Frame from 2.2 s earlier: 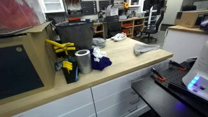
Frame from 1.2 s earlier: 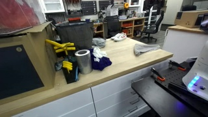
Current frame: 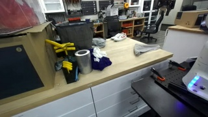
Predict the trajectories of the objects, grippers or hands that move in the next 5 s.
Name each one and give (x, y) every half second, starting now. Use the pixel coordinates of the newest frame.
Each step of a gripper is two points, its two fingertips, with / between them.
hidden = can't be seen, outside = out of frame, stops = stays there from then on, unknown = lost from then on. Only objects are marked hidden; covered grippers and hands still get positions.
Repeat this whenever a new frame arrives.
gripper: (166, 16)/(156, 15) (162, 25)/(153, 25) (162, 27)/(153, 27) (164, 30)/(155, 30) (163, 31)/(155, 31) (163, 38)/(154, 38) (165, 41)/(156, 41) (164, 45)/(157, 44) (164, 46)/(157, 45) (163, 47)/(156, 46) (159, 49)/(157, 48)

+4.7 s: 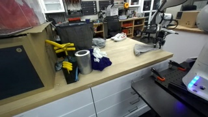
gripper: (160, 49)/(155, 48) (159, 47)/(158, 47) (162, 45)/(159, 44) (165, 44)/(162, 44) (168, 44)/(165, 44) (165, 46)/(159, 45) (161, 46)/(158, 46) (159, 44)/(159, 43) (156, 40)/(155, 40) (150, 31)/(150, 31) (140, 36)/(140, 36)

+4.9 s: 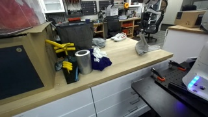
grey towel: (145, 46) (144, 47) (143, 47) (142, 48) (139, 48) (137, 50) stops
gripper: (143, 34)/(143, 33) (135, 41)/(134, 41) (132, 40)/(132, 40) (126, 37)/(125, 37) (122, 37)/(122, 37) (122, 39)/(120, 37) (129, 37)/(123, 34) (145, 34)/(137, 32) (149, 38)/(142, 38) (149, 38)/(142, 38) (145, 41)/(138, 41)

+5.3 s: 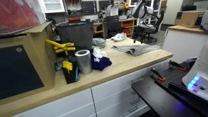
grey towel: (136, 50) (136, 50) (136, 50) (136, 50) (136, 50) (134, 52) (133, 54) stops
gripper: (142, 43)/(135, 43) (139, 48)/(133, 48) (137, 51)/(135, 51) (137, 53)/(137, 53) (137, 53)/(137, 53) (132, 56)/(132, 56) (130, 59)/(130, 59) (131, 59)/(129, 60) (134, 53)/(130, 54) (140, 46)/(135, 48) (147, 48)/(144, 48)

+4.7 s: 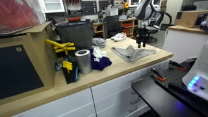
gripper: (144, 47)/(139, 48) (148, 48)/(146, 48) (148, 51)/(148, 51) (150, 52)/(150, 52) (154, 51)/(154, 51) (155, 51)/(154, 52) (152, 50)/(148, 52) (143, 52)/(138, 55) (138, 55)/(135, 58) (138, 56)/(136, 59) (138, 59)/(137, 60)

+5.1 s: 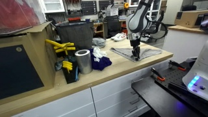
gripper: (138, 59)/(137, 60) (137, 59)/(137, 60) (137, 54)/(137, 54) (137, 46)/(137, 46) (136, 43)/(136, 43) (134, 40)/(134, 40) (132, 36)/(132, 37) (132, 35)/(132, 35) (138, 34)/(138, 35) (141, 34)/(138, 34) (138, 36)/(132, 38)

